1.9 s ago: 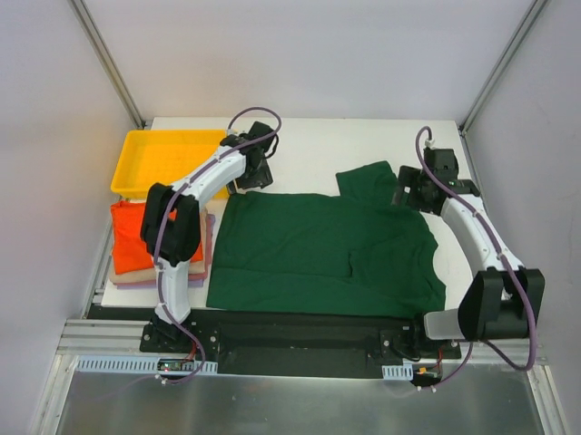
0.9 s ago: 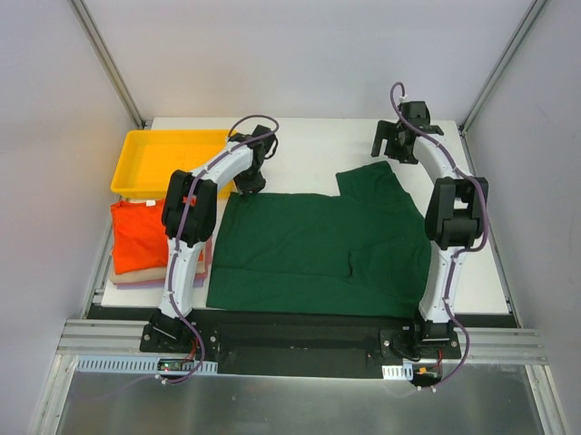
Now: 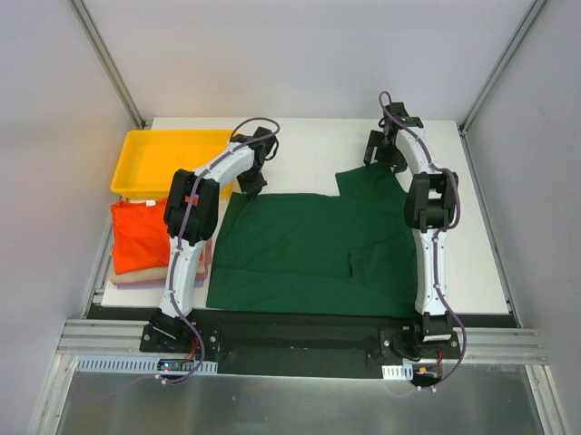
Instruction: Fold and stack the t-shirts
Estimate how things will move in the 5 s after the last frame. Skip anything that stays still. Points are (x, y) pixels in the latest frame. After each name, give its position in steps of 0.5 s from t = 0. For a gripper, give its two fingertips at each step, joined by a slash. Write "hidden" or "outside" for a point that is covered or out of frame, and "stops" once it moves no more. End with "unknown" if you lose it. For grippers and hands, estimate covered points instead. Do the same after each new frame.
dark green t-shirt: (329, 249) (329, 250) (329, 252) (328, 257) (326, 268) (325, 273) (325, 275) (325, 275) (325, 275) (329, 266) (337, 244)
robot's left gripper: (249, 198)/(250, 197) (249, 198)/(250, 197) (247, 194)/(248, 194) (243, 212)/(244, 212) (237, 226)/(238, 226) (237, 241)/(238, 240) (231, 253)/(233, 252) (216, 277)/(243, 270) (236, 250)/(269, 244) (234, 262)/(265, 254) (252, 222)/(280, 214)
robot's right gripper: (369, 168)/(393, 173) (375, 170)/(379, 170) (380, 177)/(381, 177) (381, 195)/(381, 195) (393, 217)/(393, 217) (400, 237)/(401, 237) (402, 255)/(402, 255) (398, 274)/(416, 283) (378, 246)/(406, 260) (378, 232)/(403, 247) (396, 198)/(418, 214)

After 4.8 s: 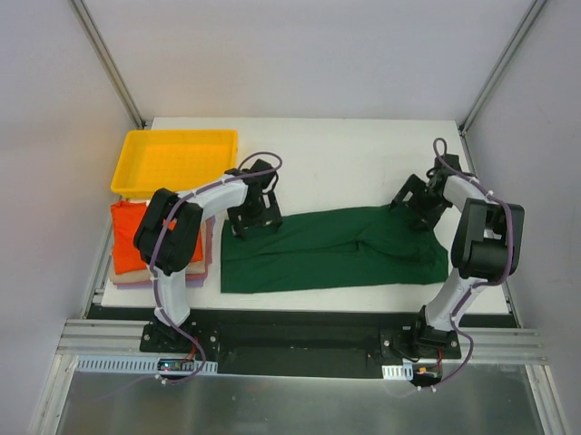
dark green t-shirt: (336, 247) (338, 237) (340, 233) (340, 233) (333, 236) (332, 241) (330, 242) (322, 234) (326, 225) (328, 222) (336, 217)
robot's left gripper: (246, 237)/(275, 229) (251, 221)/(279, 213) (251, 221)/(279, 213) (251, 221)/(279, 214) (251, 221)/(279, 214) (248, 221)/(276, 213) (246, 221)/(274, 213) (242, 231)/(270, 223) (262, 260)/(293, 256) (266, 265)/(296, 263) (277, 278)/(306, 277)
robot's right gripper: (391, 209)/(412, 227) (386, 203)/(409, 217) (383, 232)/(408, 246) (381, 208)/(406, 220) (355, 216)/(379, 225) (344, 246)/(369, 252) (342, 248)/(369, 252) (367, 230)/(392, 245) (354, 169)/(378, 181) (330, 227)/(358, 230) (334, 225)/(361, 230)

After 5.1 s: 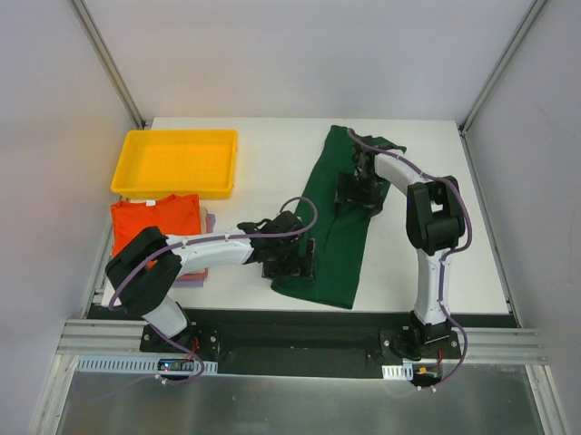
dark green t-shirt: (340, 216) (346, 208) (346, 208) (346, 208) (345, 211) (336, 225) (337, 204) (338, 197) stops
robot's left gripper: (285, 279)/(315, 278) (279, 275)/(308, 275) (278, 282)/(295, 282) (294, 278)/(296, 278) (291, 283)/(292, 283) (282, 296)/(283, 296) (288, 242)/(289, 242) (297, 208)/(298, 208) (301, 194)/(302, 194) (305, 193)/(306, 193) (289, 193)/(316, 193)
robot's right gripper: (338, 213)/(365, 219) (353, 230)/(383, 230) (352, 286)/(379, 293) (356, 287)/(370, 294) (362, 297)/(362, 297) (355, 311)/(355, 311) (358, 267)/(358, 267) (368, 233)/(368, 233) (368, 217)/(368, 217) (371, 216)/(372, 216) (357, 202)/(383, 212)

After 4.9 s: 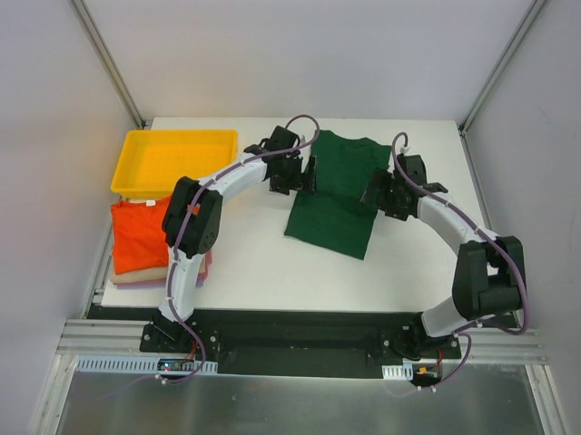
dark green t-shirt: (338, 195) (338, 195) (338, 195) (339, 196) (337, 203) (337, 205) (335, 210) (331, 234) (330, 254) (329, 247) (329, 243)
robot's left gripper: (291, 193)/(317, 192) (270, 214)/(298, 211) (279, 232)/(293, 229) (291, 236)/(292, 236) (295, 257)/(295, 257) (295, 258)/(296, 257) (294, 259)/(294, 258) (282, 267)/(283, 267) (278, 270)/(279, 270) (283, 233)/(284, 233) (290, 208)/(291, 208)
robot's right gripper: (359, 201)/(385, 212) (340, 234)/(366, 239) (353, 244)/(378, 255) (354, 244)/(379, 256) (360, 259)/(384, 273) (369, 264)/(382, 272) (371, 266)/(371, 266) (368, 283)/(368, 283) (370, 297)/(370, 297) (375, 266)/(375, 266) (378, 237)/(378, 237)

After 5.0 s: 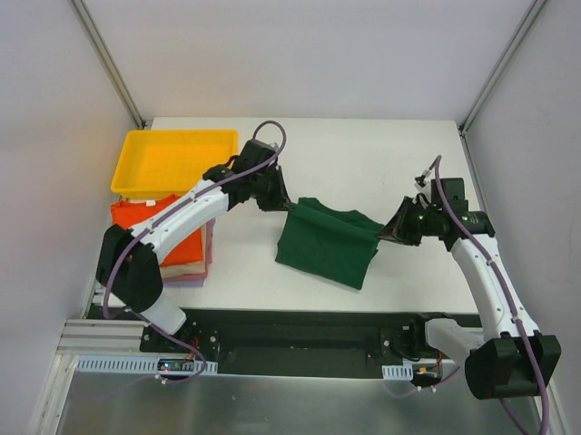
dark green t-shirt: (329, 243) (329, 242) (330, 242) (330, 242) (330, 242) (328, 248) (323, 253) (320, 255) (320, 255) (321, 255) (278, 249)
robot's left gripper: (292, 207)/(292, 206) (298, 202)/(299, 201) (285, 194)/(312, 190) (288, 206)/(314, 204) (312, 202)/(334, 197) (300, 213)/(324, 206) (280, 225)/(307, 219) (262, 244)/(290, 239) (270, 249)/(293, 246) (289, 250)/(291, 250) (252, 238)/(253, 238)
robot's right gripper: (378, 235)/(378, 235) (381, 226)/(381, 226) (379, 206)/(396, 220) (356, 217)/(376, 229) (350, 214)/(370, 227) (350, 210)/(370, 223) (349, 222)/(374, 233) (381, 237)/(405, 247) (376, 252)/(401, 262) stops

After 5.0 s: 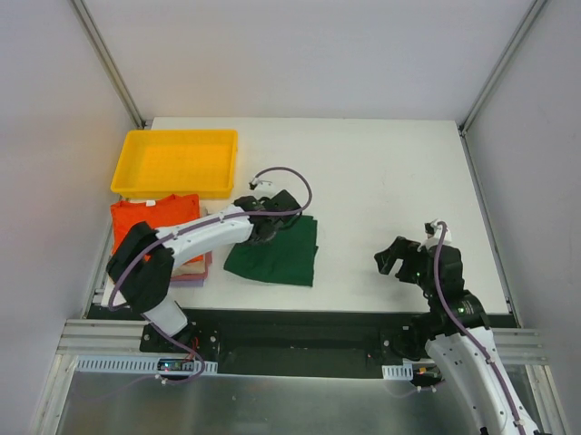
dark green t-shirt: (274, 248) (224, 236) (195, 217) (187, 217) (183, 213) (182, 208) (176, 222) (171, 222) (167, 224) (162, 225) (156, 225)
robot's left gripper: (246, 234)/(247, 235) (203, 219)/(204, 219) (181, 205)/(183, 205) (176, 199)/(178, 199) (167, 198)/(169, 198) (168, 188)/(170, 188) (143, 205)/(145, 206) (131, 220)/(132, 221) (125, 220)/(127, 220) (78, 195)/(118, 194) (191, 169)/(225, 167)

